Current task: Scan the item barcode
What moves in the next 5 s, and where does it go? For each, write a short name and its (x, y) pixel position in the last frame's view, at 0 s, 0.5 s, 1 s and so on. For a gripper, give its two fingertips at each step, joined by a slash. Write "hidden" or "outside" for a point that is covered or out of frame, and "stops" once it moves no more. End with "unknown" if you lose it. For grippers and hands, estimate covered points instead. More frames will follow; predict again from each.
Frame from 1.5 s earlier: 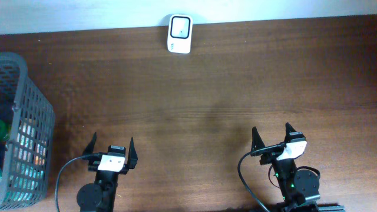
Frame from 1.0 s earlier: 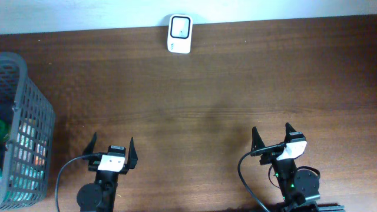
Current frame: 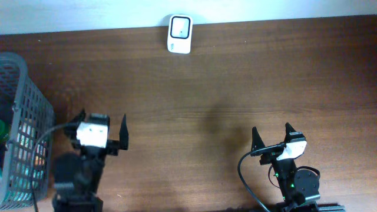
green 3M packet: hidden hidden hidden hidden hidden hidden hidden (180, 119) (190, 108) stops
left gripper: (83, 110)/(125, 114) outside outside outside outside outside outside (176, 107)/(185, 105) (180, 90)/(209, 84) outside outside

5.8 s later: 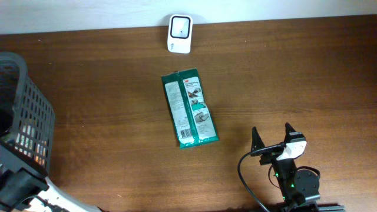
green-lidded jar: hidden hidden (44, 48) (108, 80) (159, 106) stops
white tube with gold cap: (24, 144) (24, 144) hidden hidden (24, 144) (24, 144) hidden (24, 144) (22, 144) (15, 145) hidden
left gripper: outside outside (34, 41)/(55, 52) (102, 72)/(114, 85) (159, 95)/(161, 112) (146, 81)/(148, 101) (61, 42)/(77, 64) outside outside (2, 125)/(9, 137) outside

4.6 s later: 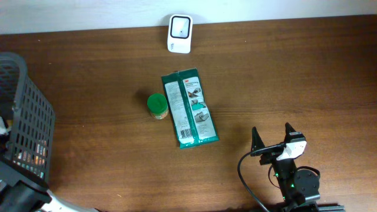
white tube with gold cap: (14, 145) hidden (95, 69) (125, 100) (137, 112) stops
small orange packet: (39, 155) (39, 155) hidden (39, 155) (39, 155) (39, 155) (39, 156) (39, 157) (37, 158) (33, 104) (91, 67)
left gripper: (2, 125)/(9, 137) outside (92, 58)/(96, 80) (128, 82)/(129, 99) outside outside outside outside outside outside (86, 61)/(99, 56)

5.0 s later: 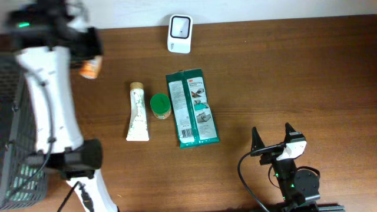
small orange packet: (91, 67) (190, 87) (217, 104) (223, 105) stops
light teal wipes pack: (27, 178) (27, 178) (27, 178) (27, 178) hidden (27, 178) (25, 178) (20, 172) (11, 105) (86, 96) (113, 115)
left gripper: (86, 61)/(99, 56) (186, 87)/(198, 86) (214, 105)/(224, 107) (213, 89)/(225, 93) outside outside outside (6, 154)/(15, 158) (4, 100)/(13, 95) (84, 90)/(97, 81) (108, 108)/(118, 108)

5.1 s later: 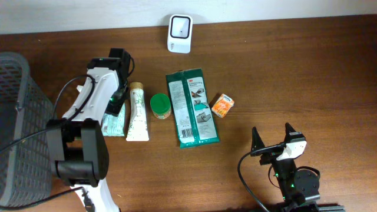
small orange packet: (223, 105) (223, 105) (223, 105) (223, 105) (223, 105) (223, 105) (223, 105) (223, 105) (223, 105) (223, 105) (229, 113)
left gripper: (109, 112)/(118, 115) (120, 79)/(125, 93) (97, 68)/(103, 88) (63, 77)/(72, 98) (72, 83)/(77, 105) (62, 82)/(68, 104) (82, 71)/(86, 95) (88, 69)/(91, 93) stops
right gripper: (254, 127)/(287, 122) (254, 127)/(287, 122) (254, 127)/(287, 122) (254, 127)/(287, 122) (254, 127)/(287, 122) (254, 127)/(287, 122) (254, 127)/(287, 122) (244, 115)/(264, 109) (230, 100)/(234, 91) (218, 96)/(215, 85) (225, 107)/(218, 98)

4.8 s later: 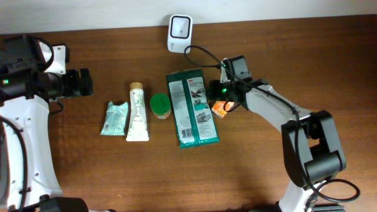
small orange packet: (223, 105) (237, 124) (237, 125) (235, 120) (233, 112) (220, 95) (216, 89) (199, 61) (176, 26) (177, 26) hidden
right gripper: (211, 99)/(209, 87) (244, 118)/(231, 115) (245, 133)/(239, 121) (242, 131)/(241, 119) (237, 118)/(239, 110) (225, 102)/(226, 97) (220, 98)/(221, 94) (200, 67)/(203, 63) (175, 28)/(180, 25) (177, 28)/(183, 25) (185, 21)/(192, 18)

